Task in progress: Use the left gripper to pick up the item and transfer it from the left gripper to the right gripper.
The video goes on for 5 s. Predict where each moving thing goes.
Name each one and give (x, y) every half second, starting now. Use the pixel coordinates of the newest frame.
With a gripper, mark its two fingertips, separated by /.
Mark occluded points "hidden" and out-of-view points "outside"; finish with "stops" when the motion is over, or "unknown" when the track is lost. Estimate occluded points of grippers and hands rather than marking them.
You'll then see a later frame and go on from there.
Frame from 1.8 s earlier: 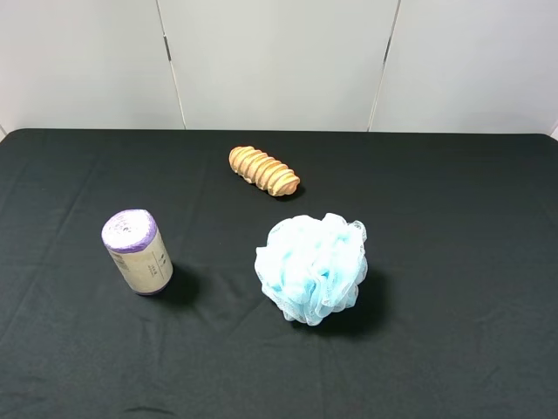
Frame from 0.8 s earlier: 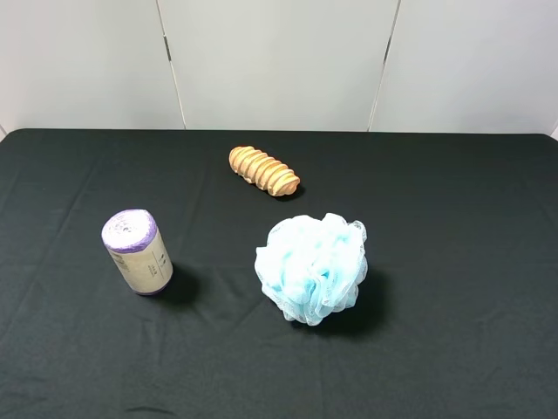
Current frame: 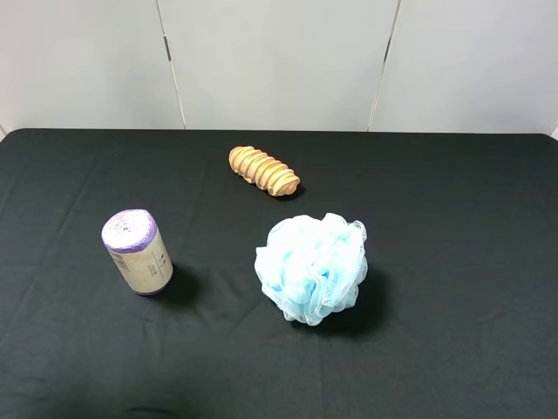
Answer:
purple bag roll with beige label: (138, 251) (138, 251) (138, 251) (138, 251) (138, 251) (138, 251) (136, 242) (132, 224) (129, 207) (157, 173) (214, 158)
left gripper: outside (53, 211)/(0, 206) (102, 220)/(23, 214) (146, 240)/(70, 230) (157, 250)/(85, 237) (167, 259)/(100, 244) (168, 251)/(105, 236) (162, 229)/(102, 215) (156, 208)/(99, 195) (181, 168)/(123, 162) (234, 144)/(181, 154)

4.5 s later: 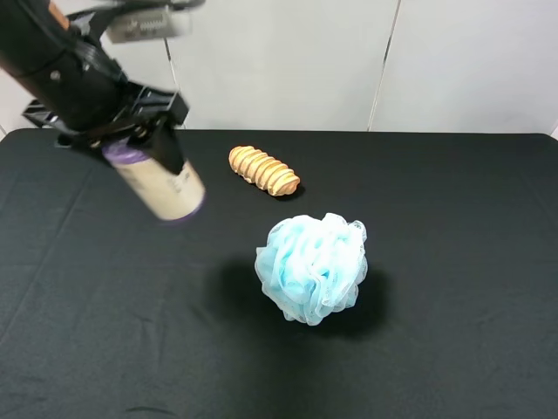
purple bag roll with beige label: (155, 174) (211, 159) (268, 144) (309, 143) (318, 149) (319, 154) stops
left gripper: (179, 169)/(120, 162) (232, 145)/(179, 154) (284, 120)/(238, 146) (322, 114)/(269, 145) (330, 118)/(274, 148) (331, 123)/(274, 151) (331, 124)/(274, 152) (331, 124)/(274, 152) (331, 124)/(274, 152) (331, 124)/(274, 152) (335, 120)/(274, 155)
right gripper: outside outside outside outside outside outside (425, 184)/(478, 92) (338, 200)/(381, 108) (308, 207)/(349, 121) (295, 212)/(338, 124) (296, 208)/(335, 128)

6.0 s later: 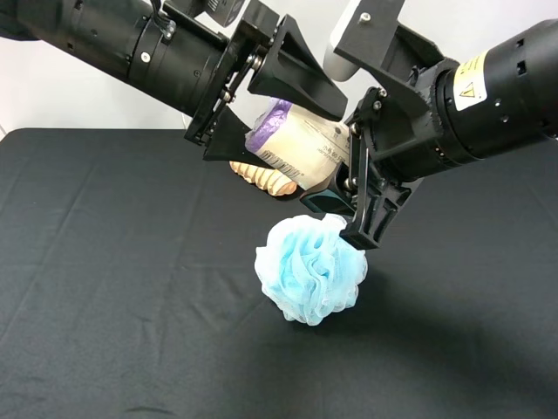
purple bag roll with beige label: (318, 155) (318, 155) (318, 155) (318, 155) (318, 155) (318, 155) (318, 155) (318, 155) (320, 154) (354, 151) (433, 150)
left gripper: (344, 112)/(276, 161) (344, 117)/(278, 168) (315, 82)/(256, 141) (212, 47)/(162, 101) (65, 38)/(31, 76) outside outside outside outside outside outside
right gripper: (302, 200)/(331, 136) (302, 200)/(331, 136) (302, 200)/(331, 136) (301, 200)/(331, 136) (301, 201)/(331, 136) (301, 201)/(331, 137) (301, 202)/(331, 137) (301, 202)/(331, 137) (302, 202)/(335, 140) (334, 196)/(372, 145) (410, 185)/(451, 153)

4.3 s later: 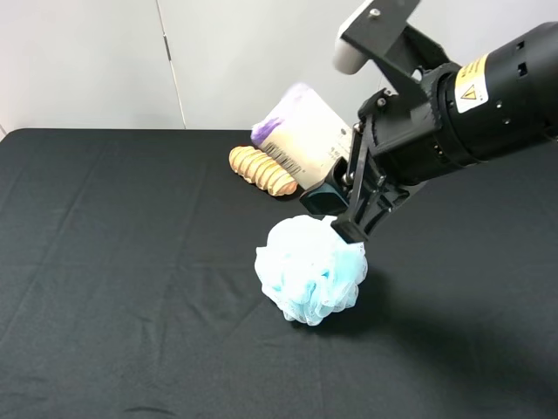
purple bag roll with beige label: (322, 153) (411, 149) (470, 154) (443, 157) (425, 169) (414, 170) (415, 173) stops
right gripper: (303, 202)/(339, 142) (391, 186)/(430, 149) (442, 185)/(486, 161) (422, 183)/(462, 166) (410, 194)/(443, 176) (402, 195)/(431, 176) (403, 195)/(435, 176) (401, 196)/(445, 173) (405, 186)/(457, 163) (431, 158)/(491, 136) outside

